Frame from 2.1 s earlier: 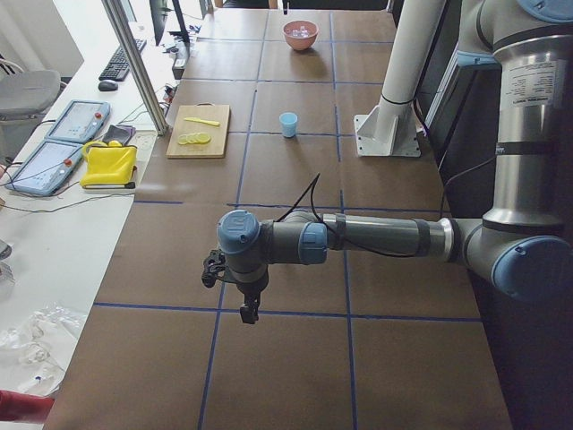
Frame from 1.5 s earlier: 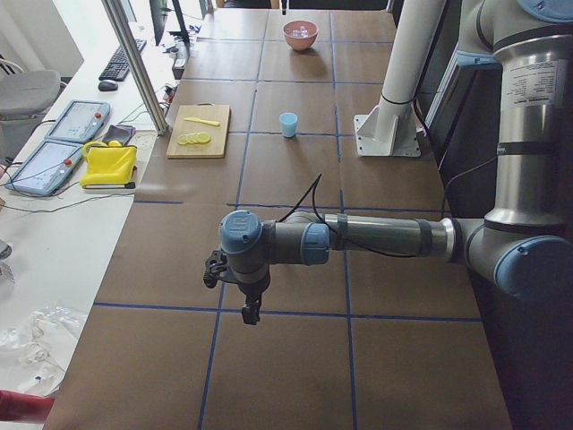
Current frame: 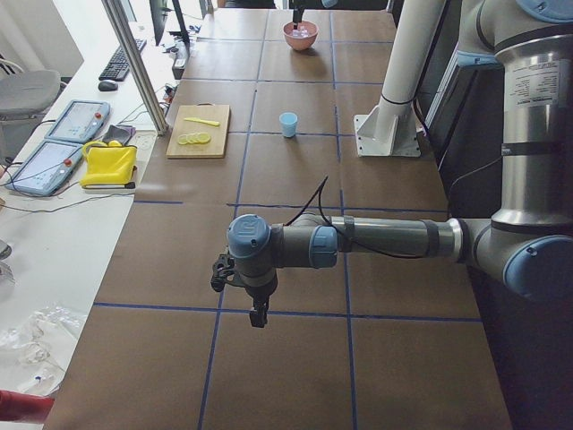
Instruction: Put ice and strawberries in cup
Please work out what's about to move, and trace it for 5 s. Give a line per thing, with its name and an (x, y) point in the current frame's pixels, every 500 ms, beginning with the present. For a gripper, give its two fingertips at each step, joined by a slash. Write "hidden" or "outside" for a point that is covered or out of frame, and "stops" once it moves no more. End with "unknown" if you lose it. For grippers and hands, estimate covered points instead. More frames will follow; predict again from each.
robot's left gripper: (264, 322)/(271, 289) (268, 321)/(275, 289) (272, 318)/(278, 286) (271, 316)/(278, 285) (271, 316)/(278, 284) (271, 316)/(278, 284) (271, 316)/(278, 284) (270, 314)/(278, 282) (272, 314)/(280, 283) stops
robot's right gripper: (295, 27)/(299, 21) (302, 31)/(307, 24) (305, 34)/(310, 27) (305, 34)/(309, 29) (303, 34)/(308, 29) (303, 34)/(307, 29) (304, 34)/(306, 31) (302, 31)/(304, 29) (292, 31)/(294, 30) (286, 55)/(289, 54) (286, 81)/(289, 80)

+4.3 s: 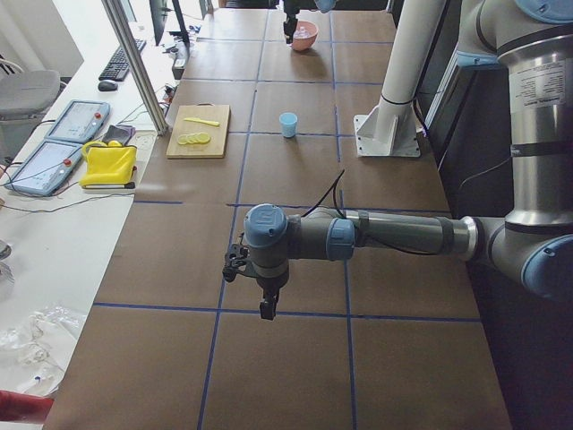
robot's left gripper: (273, 314)/(280, 282) (273, 311)/(281, 280) (273, 309)/(281, 278) (274, 309)/(282, 277) (274, 308)/(282, 277) (274, 308)/(282, 277) (275, 308)/(283, 277) (278, 308)/(286, 277) (280, 306)/(288, 275) stops
robot's right gripper: (287, 44)/(289, 43) (286, 72)/(289, 71) (284, 97)/(287, 95) (284, 116)/(287, 114) (283, 114)/(290, 110) (277, 75)/(284, 71) (286, 40)/(289, 34) (294, 24)/(293, 16) (298, 22)/(295, 14) (300, 25)/(297, 17) (303, 29)/(299, 22)

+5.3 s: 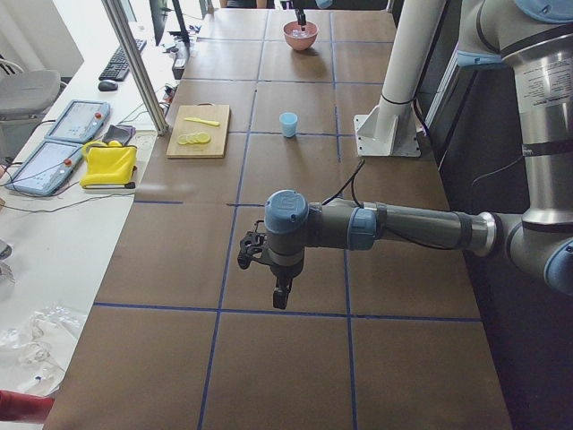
robot's left gripper: (283, 304)/(291, 273) (284, 303)/(292, 272) (284, 303)/(292, 272) (285, 301)/(293, 270) (287, 300)/(295, 269) (288, 301)/(296, 270) (289, 302)/(296, 271) (289, 300)/(296, 269) (288, 297)/(296, 266) stops
robot's right gripper: (303, 29)/(300, 23) (304, 31)/(301, 25) (303, 30)/(302, 28) (302, 27)/(301, 25) (300, 34)/(300, 32) (298, 68)/(299, 66) (298, 107)/(300, 105) (293, 113)/(296, 111) (289, 113)/(292, 111) (285, 113)/(293, 107) (282, 86)/(289, 78)

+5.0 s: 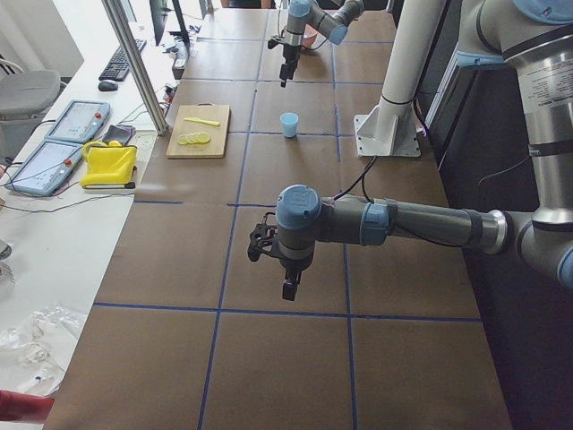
robot's right gripper: (282, 86)/(289, 79) (281, 51)/(286, 43) (291, 27)/(291, 19) (297, 24)/(294, 16) (294, 28)/(291, 21) (295, 33)/(292, 26) (297, 34)/(295, 28) (297, 33)/(296, 31) (290, 29)/(290, 27) (282, 43)/(282, 41) (285, 80)/(287, 79)

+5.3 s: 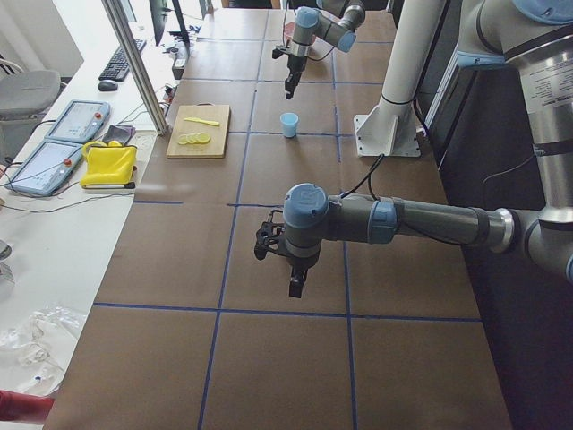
robot's left gripper: (298, 292)/(305, 261) (297, 291)/(304, 260) (297, 291)/(304, 260) (294, 286)/(302, 255) (291, 258)/(295, 231) (279, 242)/(283, 220) (273, 243)/(276, 222) (274, 248)/(277, 227) (276, 248)/(278, 230) (278, 244)/(278, 237) (279, 217)/(279, 210)
robot's right gripper: (287, 99)/(289, 97) (289, 112)/(291, 110) (290, 114)/(293, 111) (282, 96)/(288, 92) (281, 54)/(287, 48) (284, 29)/(286, 23) stops

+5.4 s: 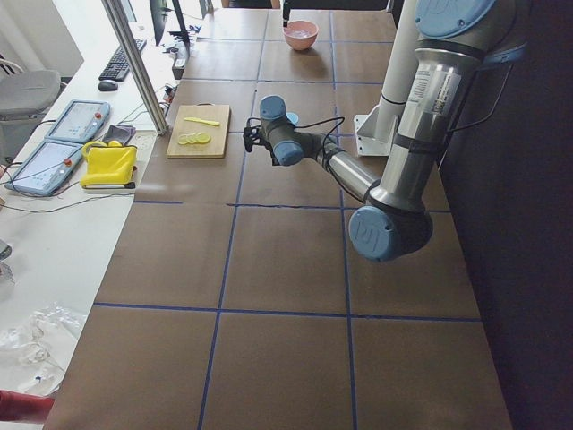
robot's left gripper: (276, 165)/(276, 159) (283, 123)/(283, 117) (287, 113)/(287, 107) (286, 115)/(285, 104) (284, 119)/(283, 106) (272, 149)/(273, 135) (254, 207)/(259, 191) (235, 288)/(244, 269) (236, 302)/(244, 281) (248, 305)/(257, 274) (252, 304)/(261, 273)
robot's right gripper: (284, 26)/(286, 19) (283, 25)/(285, 18) (283, 25)/(285, 18) (283, 24)/(286, 17) (283, 21)/(285, 15) (278, 12)/(279, 4) (277, 10)/(276, 2) (274, 12)/(274, 5) (275, 12)/(274, 5) (278, 12)/(277, 5) (282, 13)/(282, 5)

